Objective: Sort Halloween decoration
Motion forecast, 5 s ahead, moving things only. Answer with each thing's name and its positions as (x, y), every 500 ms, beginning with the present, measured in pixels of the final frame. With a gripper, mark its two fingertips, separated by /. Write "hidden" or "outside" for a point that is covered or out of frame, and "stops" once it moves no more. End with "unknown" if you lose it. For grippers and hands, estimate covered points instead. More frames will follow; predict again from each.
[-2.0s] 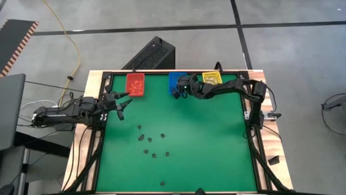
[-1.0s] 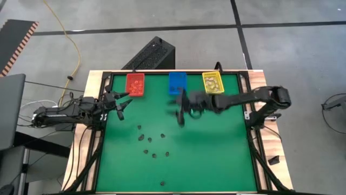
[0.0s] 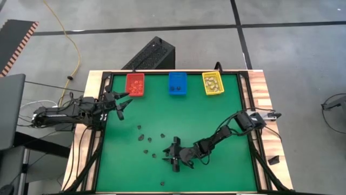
small black Halloween ornament: (167, 154) (167, 153) (167, 152) (166, 139) (166, 113) hidden hidden (178, 82) stops
robot's right gripper: (163, 159)/(164, 152) (164, 156)/(165, 153) (164, 155)/(165, 152) (164, 144)/(165, 140) (163, 114)/(165, 110) (168, 89)/(169, 86) (176, 80)/(178, 78) (175, 81)/(179, 78) (161, 112)/(162, 107) (157, 138)/(158, 132) (159, 136)/(160, 132)

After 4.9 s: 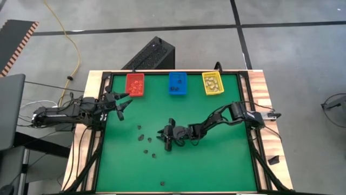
small black Halloween ornament: (163, 135) (162, 134) (163, 124) (169, 99) hidden hidden hidden (180, 90) stops
robot's right gripper: (159, 137)/(160, 132) (159, 135)/(160, 132) (158, 125)/(159, 122) (163, 99)/(164, 96) (173, 84)/(175, 82) (173, 84)/(177, 81) (165, 94)/(169, 89) (156, 120)/(157, 114) (145, 134)/(146, 128) (144, 145)/(144, 138) (145, 143)/(146, 136)

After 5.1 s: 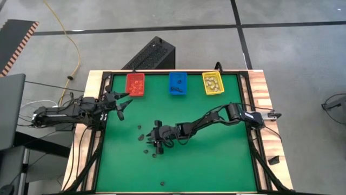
small black Halloween ornament: (150, 140) (149, 140) (149, 140) (152, 130) (155, 123) hidden hidden hidden hidden (183, 84) (183, 84)
robot's right gripper: (146, 143)/(146, 137) (146, 144)/(146, 138) (147, 142)/(147, 139) (148, 140)/(148, 136) (160, 112)/(161, 109) (174, 87)/(176, 85) (178, 84)/(181, 82) (170, 85)/(173, 81) (157, 118)/(157, 112) (154, 131)/(155, 125) (139, 140)/(139, 134)

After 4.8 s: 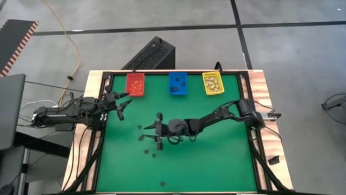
small black Halloween ornament: (141, 139) (141, 139) (141, 139) (141, 139) (141, 138) (143, 137) (144, 135) hidden hidden (172, 106) (172, 106)
robot's right gripper: (145, 135)/(145, 128) (137, 143)/(137, 136) (138, 143)/(138, 135) (139, 142)/(139, 134) (140, 140)/(140, 135) (140, 139)/(140, 136) (141, 140)/(141, 136) (145, 127)/(145, 126) (153, 118)/(153, 117) (179, 108)/(179, 108) (186, 113)/(186, 112)

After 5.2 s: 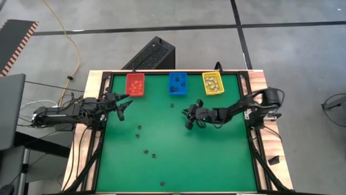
small black Halloween ornament: (172, 106) (172, 106) (172, 106) (173, 105) (174, 103) (175, 93) (181, 86) hidden hidden (177, 88) (177, 88)
robot's right gripper: (182, 113)/(183, 111) (167, 110)/(172, 103) (169, 107)/(174, 101) (172, 106)/(174, 104) (170, 106)/(172, 104) (172, 91)/(174, 89) (178, 85)/(181, 83) (176, 87)/(180, 83) (166, 99)/(169, 93) (160, 135)/(160, 127) (142, 148)/(143, 141)

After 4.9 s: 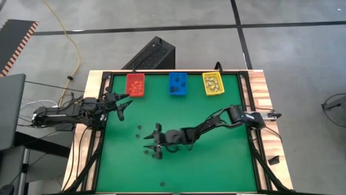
robot's right gripper: (144, 146)/(144, 139) (144, 159)/(143, 151) (150, 160)/(149, 152) (153, 158)/(152, 150) (152, 162)/(151, 154) (150, 162)/(150, 154) (149, 162)/(149, 157) (149, 162)/(149, 156) (150, 163)/(150, 156) (152, 164)/(151, 157) (153, 164)/(152, 159)

